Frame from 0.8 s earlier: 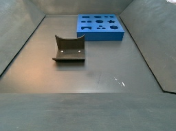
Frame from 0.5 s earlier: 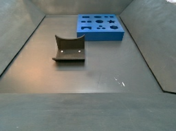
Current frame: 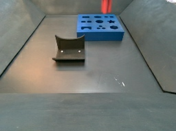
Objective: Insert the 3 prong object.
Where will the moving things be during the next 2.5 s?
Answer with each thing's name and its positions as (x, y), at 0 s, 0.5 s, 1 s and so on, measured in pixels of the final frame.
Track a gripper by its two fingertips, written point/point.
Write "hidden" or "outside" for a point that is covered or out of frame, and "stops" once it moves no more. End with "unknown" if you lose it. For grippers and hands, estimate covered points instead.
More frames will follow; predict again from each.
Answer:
red three-prong peg: (107, 2) (105, 8) (103, 13) (101, 16) (103, 19) (101, 24)
robot gripper: outside outside (99, 10)/(110, 13) (97, 13)/(107, 17) (99, 17)/(110, 20) (97, 22)/(107, 26)

